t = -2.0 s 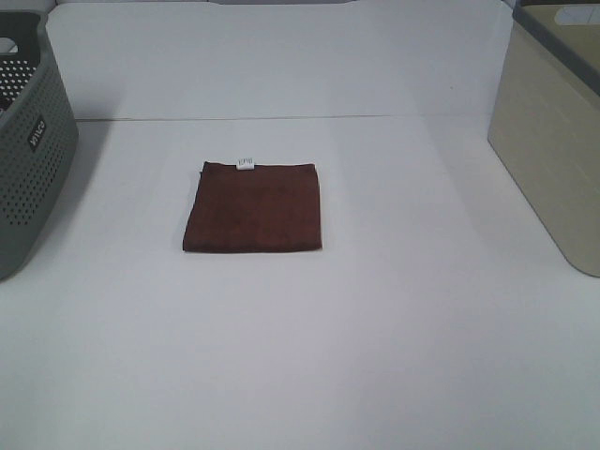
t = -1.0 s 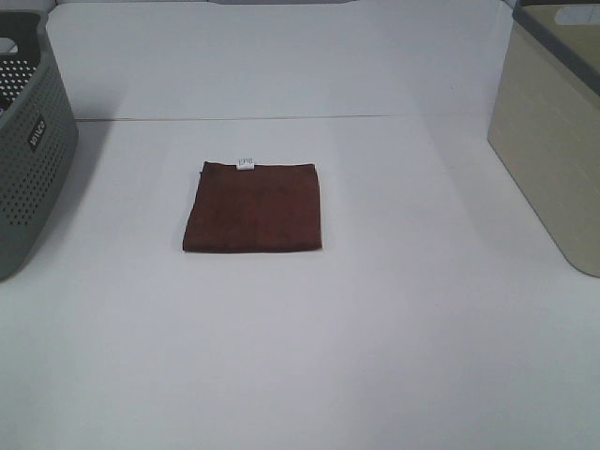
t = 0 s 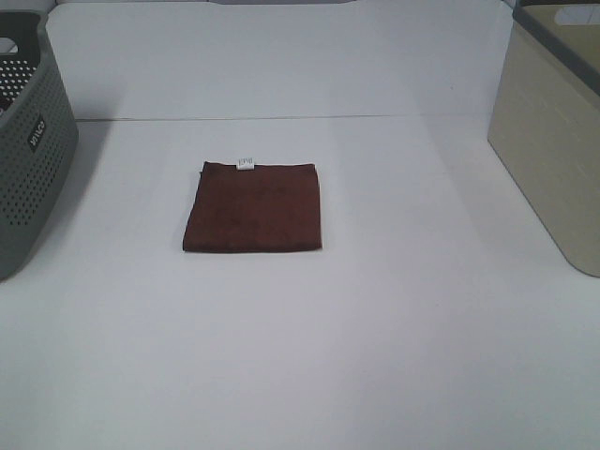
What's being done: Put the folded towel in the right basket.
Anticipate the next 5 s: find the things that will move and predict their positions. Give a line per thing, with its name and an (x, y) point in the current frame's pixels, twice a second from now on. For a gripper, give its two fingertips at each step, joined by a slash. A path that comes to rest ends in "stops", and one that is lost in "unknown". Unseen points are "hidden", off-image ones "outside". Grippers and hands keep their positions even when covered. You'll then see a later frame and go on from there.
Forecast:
folded brown towel: (255, 208) (255, 208) (255, 208) (255, 208) (255, 208) (255, 208) (255, 208) (255, 208) (244, 207) (235, 209) (307, 158)
black robot gripper: outside outside outside outside (523, 100)/(598, 127) (372, 115)/(435, 139) (335, 151)/(391, 175) (306, 188)/(355, 213) (263, 202)/(302, 215) (269, 215)/(281, 218) (327, 142)/(332, 143)

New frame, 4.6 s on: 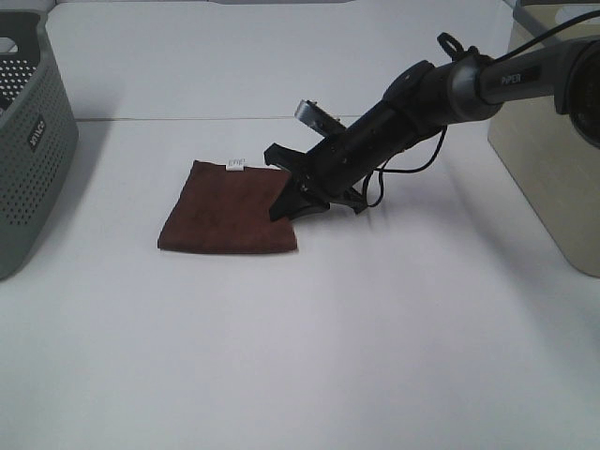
folded brown towel: (233, 209) (326, 146) (417, 84) (489, 57) (552, 50) hidden hidden hidden hidden hidden hidden
black robot gripper: (272, 217)/(278, 218) (340, 123)/(346, 124) (423, 44)/(427, 45) outside outside outside outside outside outside outside outside

